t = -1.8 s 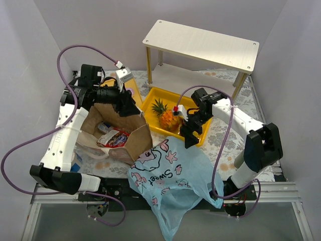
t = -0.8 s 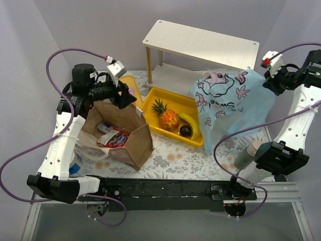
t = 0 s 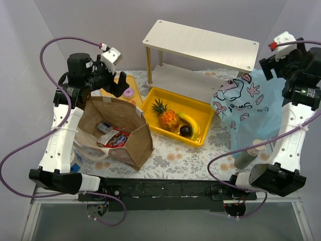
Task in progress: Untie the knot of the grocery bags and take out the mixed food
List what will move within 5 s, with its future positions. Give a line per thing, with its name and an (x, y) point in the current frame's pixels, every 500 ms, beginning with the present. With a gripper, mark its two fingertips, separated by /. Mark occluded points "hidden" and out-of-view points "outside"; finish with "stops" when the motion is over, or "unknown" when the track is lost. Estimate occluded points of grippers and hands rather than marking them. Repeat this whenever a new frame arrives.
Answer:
light blue plastic bag: (250, 108) (254, 119) (256, 126) (256, 126) (256, 126) (256, 126) (256, 126) (256, 126) (255, 126) stops
brown burlap tote bag: (114, 133) (113, 133) (113, 134) (114, 135) (114, 134) (117, 134) (135, 139) (151, 143) stops
red snack packet: (115, 139) (115, 139) (115, 139) (115, 139) (115, 139) (122, 140) (142, 146) (156, 151) (157, 151) (156, 152) (158, 140)
blue and silver drink can: (108, 130) (108, 130) (108, 130) (108, 130) (107, 131) (110, 132) (127, 137) (141, 142) stops
robot's left gripper: (115, 74)/(129, 85) (69, 84)/(85, 91) (76, 116)/(90, 122) (84, 132)/(85, 132) (91, 127)/(92, 128) (92, 126)/(93, 126) (96, 101)/(107, 109) (98, 97)/(109, 104) (96, 94)/(108, 100) (97, 95)/(110, 100) (101, 93)/(112, 98)
robot's right gripper: (265, 64)/(287, 51) (158, 91)/(164, 71) (126, 119)/(129, 105) (135, 125)/(136, 112) (139, 124)/(130, 104) (133, 143)/(130, 139) (177, 153)/(169, 147) (154, 123)/(150, 110) (149, 150)/(143, 136) (147, 156)/(145, 149) (150, 138)/(150, 138)

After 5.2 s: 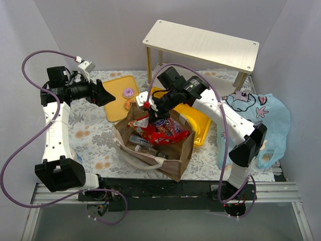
red snack packet: (159, 130) (159, 124) (156, 110) (156, 108) (157, 107) (159, 106) (154, 101) (145, 87) (147, 70) (144, 70) (149, 59)
robot's left gripper: (105, 91)/(116, 97) (108, 90)/(117, 97) (115, 85)/(122, 101) (135, 79)/(136, 90) (142, 80)/(142, 84) (131, 77)/(134, 96) (143, 90)/(143, 91) (142, 59)/(143, 60) (139, 49)/(140, 50) (137, 48)/(138, 48) (134, 43)/(135, 43)
robot's right gripper: (148, 122)/(148, 122) (146, 113)/(146, 113) (148, 96)/(148, 96) (147, 96)/(147, 96) (145, 97)/(145, 97) (151, 92)/(151, 92) (150, 91)/(150, 90) (166, 89)/(173, 67) (137, 101)/(147, 80) (140, 92)/(153, 73) (156, 64)/(156, 64)

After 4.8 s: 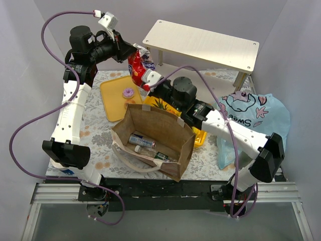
brown burlap tote bag: (153, 142) (153, 142) (153, 142) (153, 142) (153, 142) (153, 142) (153, 142) (150, 154) (149, 166) stops
red snack packet: (142, 68) (161, 40) (169, 43) (188, 35) (199, 33) (204, 35) stops
clear water bottle with green label: (155, 155) (155, 155) (155, 155) (155, 155) (155, 155) (155, 155) (155, 155) (152, 155) (152, 163) hidden hidden
blue and silver drink can: (142, 142) (142, 142) (142, 142) (142, 142) (142, 142) (142, 142) (142, 142) (135, 144) (132, 155) (134, 164) (135, 163)
robot's left gripper: (136, 47)/(137, 48) (134, 26)/(135, 27) (144, 20)/(147, 22) (124, 18)/(140, 26) (120, 32)/(136, 42) (126, 63)/(136, 78) (144, 91)/(146, 106) (146, 114)/(146, 116) (128, 148)/(128, 150) (135, 141)/(135, 143) (135, 140)/(136, 142)
robot's right gripper: (145, 78)/(147, 75) (176, 20)/(176, 20) (185, 26)/(185, 26) (205, 15)/(205, 15) (224, 20)/(224, 20) (226, 15)/(249, 11) (158, 121)/(161, 99) (162, 170)/(153, 152) (169, 181)/(157, 168) (151, 179)/(142, 164) (159, 174)/(153, 161)

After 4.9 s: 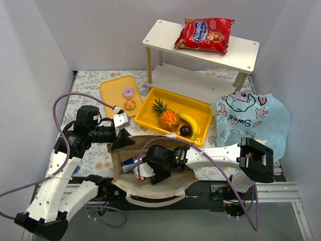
brown burlap tote bag: (151, 167) (151, 156) (150, 149) stops
clear water bottle with green label: hidden hidden (152, 135) (161, 94) (165, 74) (165, 70) (169, 67) stops
robot's left gripper: (135, 140)/(136, 142) (134, 131)/(136, 137) (109, 75)/(126, 89) (92, 66)/(112, 78) (95, 75)/(114, 86) (99, 81)/(117, 91) (102, 87)/(118, 96) (102, 89)/(119, 97) (109, 93)/(124, 105) (129, 109)/(136, 123) (133, 115)/(138, 123)
robot's right gripper: (159, 174)/(153, 160) (152, 163)/(150, 158) (154, 138)/(152, 129) (160, 89)/(165, 82) (163, 75)/(168, 70) (163, 70)/(168, 66) (166, 64)/(171, 61) (164, 69)/(177, 62) (168, 83)/(180, 74) (174, 108)/(186, 93) (167, 147)/(168, 126)

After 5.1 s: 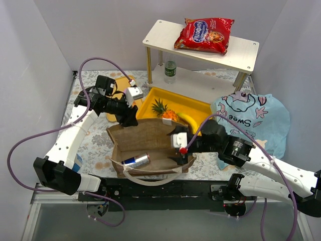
brown burlap tote bag: (150, 149) (143, 162) (142, 165) (142, 162) (144, 162) (145, 162) (149, 165) (153, 167) (154, 167) (152, 165) (151, 162)
blue and silver drink can: (136, 161) (130, 162) (130, 158) (131, 154) (133, 155) hidden hidden (141, 177) hidden hidden (142, 172)
robot's left gripper: (135, 118)/(138, 124) (135, 131)/(136, 132) (139, 138)/(139, 139) (142, 132)/(142, 132) (141, 130)/(141, 131) (140, 130)/(140, 130) (139, 131)/(139, 131) (135, 135)/(135, 135) (136, 140)/(137, 141) stops
robot's right gripper: (167, 156)/(166, 135) (167, 181)/(158, 163) (141, 175)/(135, 161) (137, 170)/(132, 156) (143, 163)/(138, 150) (138, 171)/(135, 159) (136, 162)/(134, 149) (163, 163)/(159, 150) (149, 173)/(142, 161) (141, 177)/(136, 165) (150, 173)/(145, 164)

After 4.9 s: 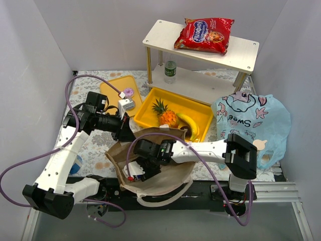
brown burlap tote bag: (151, 163) (148, 159) (146, 157) (146, 157) (146, 157) (147, 156) (149, 145) (154, 130) (153, 132) (143, 142) (143, 144)
blue and silver drink can: (140, 175) (153, 155) (156, 140) (151, 136) (148, 133) (156, 120) (176, 100) (189, 92) (175, 101) (168, 102) (193, 95)
robot's left gripper: (137, 139)/(137, 140) (136, 108)/(142, 118) (152, 112)/(151, 113) (157, 114)/(155, 116) (160, 121)/(159, 123) (167, 114)/(166, 114) (183, 84)/(185, 88) (199, 78)/(202, 81) (179, 84)/(184, 90) (172, 90)/(177, 99) (193, 76)/(199, 84)
robot's right gripper: (149, 173)/(144, 165) (162, 154)/(156, 146) (158, 140)/(151, 137) (154, 138)/(147, 136) (150, 132)/(144, 129) (158, 130)/(148, 125) (196, 102)/(200, 88) (211, 98)/(220, 84) (215, 93)/(226, 79) (208, 94)/(217, 81) (221, 82)/(234, 69)

